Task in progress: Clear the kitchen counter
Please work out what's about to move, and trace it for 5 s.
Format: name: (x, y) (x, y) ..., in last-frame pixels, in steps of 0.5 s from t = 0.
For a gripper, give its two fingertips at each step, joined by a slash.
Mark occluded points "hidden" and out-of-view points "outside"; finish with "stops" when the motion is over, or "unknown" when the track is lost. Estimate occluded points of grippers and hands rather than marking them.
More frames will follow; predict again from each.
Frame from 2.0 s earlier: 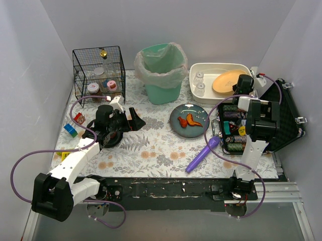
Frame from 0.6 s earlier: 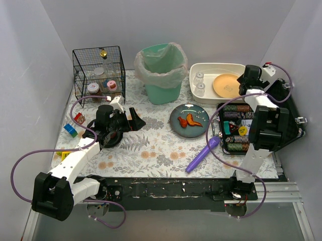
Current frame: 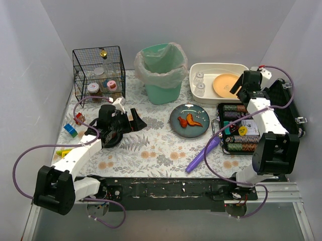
large teal plate: (190, 120) (190, 120) (190, 120) (190, 120) (190, 120) (190, 120) (188, 122) (185, 124) (178, 130) (173, 136) (172, 137)
red chicken drumstick: (183, 122) (183, 122) (183, 122) (183, 122) (183, 122) (183, 122) (181, 123) (178, 125) (171, 131) (166, 137) (164, 138)
orange chicken wing: (193, 121) (193, 121) (193, 121) (193, 121) (193, 121) (193, 121) (191, 122) (188, 124) (181, 131) (176, 137) (174, 138)
robot's left gripper: (133, 127)/(146, 124) (149, 128)/(163, 124) (160, 129)/(171, 122) (165, 127)/(175, 120) (170, 123)/(177, 118) (171, 122)/(175, 120) (173, 121)/(174, 120) (168, 124)/(170, 123) (161, 129)/(163, 129) (157, 135)/(158, 135) (155, 134)/(156, 133)
robot's right gripper: (237, 92)/(252, 100) (229, 108)/(239, 115) (227, 107)/(241, 114) (226, 110)/(239, 117) (227, 115)/(233, 119) (225, 116)/(229, 119) (225, 119)/(228, 122) (218, 116)/(227, 123) (204, 121)/(213, 126) (198, 125)/(206, 129) (193, 128)/(201, 131)

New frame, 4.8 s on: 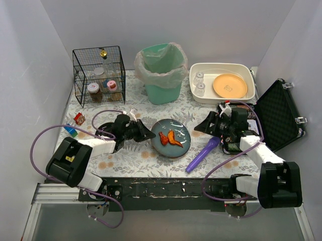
large teal plate: (171, 138) (174, 136) (175, 136) (176, 137) (176, 137) (175, 137) (175, 126) (178, 95) (180, 68) (177, 53) (170, 49)
red chicken drumstick: (164, 139) (166, 136) (167, 137) (167, 137) (167, 137) (166, 137) (166, 125) (169, 92) (173, 64) (170, 51) (160, 51)
orange chicken wing: (173, 139) (176, 137) (177, 138) (178, 138) (178, 138) (177, 138) (177, 128) (179, 98) (181, 70) (177, 57) (167, 56)
robot's left gripper: (155, 135)/(156, 134) (157, 132)/(157, 132) (158, 132)/(158, 132) (158, 132)/(159, 132) (158, 132)/(159, 132) (156, 131)/(160, 128) (143, 117)/(153, 113) (134, 117)/(147, 114) (133, 119)/(146, 116) stops
robot's right gripper: (194, 128)/(203, 131) (192, 128)/(200, 130) (189, 129)/(195, 130) (184, 130)/(187, 131) (183, 131)/(184, 132) (182, 131)/(183, 131) (184, 123)/(185, 123) (189, 96)/(189, 96) (194, 67)/(194, 68) (188, 53)/(188, 54) (180, 50)/(181, 51)

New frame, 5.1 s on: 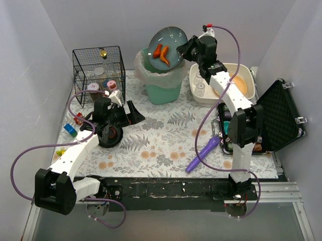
large teal plate: (168, 48) (168, 42) (210, 47) (226, 73) (234, 73) (232, 82) (233, 80) (231, 81) (231, 83) stops
robot's right gripper: (178, 48)/(179, 48) (178, 40)/(179, 41) (217, 50)/(218, 51) (234, 80)/(234, 81) (241, 81)/(241, 82) (239, 88)/(239, 89) (239, 86)/(239, 87) (238, 80)/(239, 85) (237, 79)/(240, 89) (240, 80)/(244, 91) (239, 82)/(246, 92)

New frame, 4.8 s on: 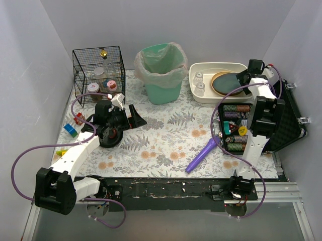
small black plate: (109, 135) (109, 135) (109, 135) (109, 135) (109, 135) (109, 135) (109, 135) (109, 135) (109, 134) (120, 136) (150, 139)
curved red sausage: (113, 133) (113, 133) (113, 133) (113, 133) (113, 133) (113, 133) (113, 133) (113, 133) (113, 132) (124, 134) (154, 137)
robot's left gripper: (134, 125)/(146, 122) (134, 125)/(146, 122) (133, 126)/(146, 123) (128, 126)/(142, 121) (121, 125)/(135, 117) (115, 120)/(130, 111) (106, 104)/(120, 93) (106, 102)/(121, 92) (105, 100)/(120, 90) (104, 101)/(119, 91) (113, 111)/(127, 104)
robot's right gripper: (239, 80)/(245, 90) (240, 80)/(248, 89) (240, 81)/(249, 89) (228, 70)/(240, 77) (191, 98)/(203, 101) (154, 127)/(165, 129) (130, 138)/(139, 141) (121, 133)/(128, 137) (122, 135)/(123, 136) (133, 136)/(133, 136) (166, 141)/(166, 141)

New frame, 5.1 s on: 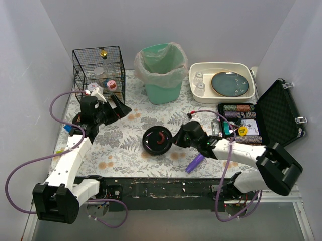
small black plate: (157, 140) (168, 137) (166, 139) (166, 138) (166, 140) (168, 141) (171, 139) (177, 101) (176, 60) (169, 42) (167, 43)
curved red sausage: (162, 138) (172, 134) (170, 137) (170, 136) (170, 138) (172, 139) (175, 137) (182, 102) (181, 65) (170, 49) (164, 53)
robot's left gripper: (118, 116)/(131, 109) (140, 132)/(148, 128) (151, 135)/(156, 133) (154, 137)/(155, 136) (155, 138)/(156, 138) (158, 139)/(158, 139) (146, 131)/(155, 129) (127, 119)/(141, 117) (117, 124)/(133, 121) stops
robot's right gripper: (171, 140)/(171, 140) (182, 136)/(182, 136) (181, 137)/(181, 137) (180, 137)/(180, 137) (179, 137)/(184, 138) (179, 140)/(180, 140) (181, 139)/(181, 139) (190, 111)/(190, 111) (186, 65)/(186, 65) (178, 49)/(178, 49) (176, 48)/(176, 48)

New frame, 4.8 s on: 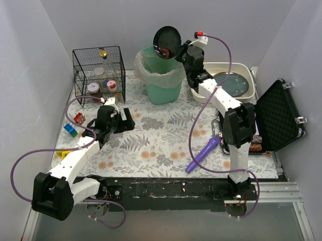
small black plate: (167, 43) (167, 44) (206, 40) (220, 65) (232, 81) (235, 79) (231, 82) stops
robot's right gripper: (177, 47)/(177, 47) (177, 46)/(177, 46) (213, 48)/(213, 48) (224, 80)/(224, 80) (236, 91)/(236, 91) (238, 86)/(238, 86) (235, 88)/(235, 89) (235, 83)/(237, 91) (241, 81)/(245, 91) (236, 79)/(243, 92) (221, 95)/(234, 102)

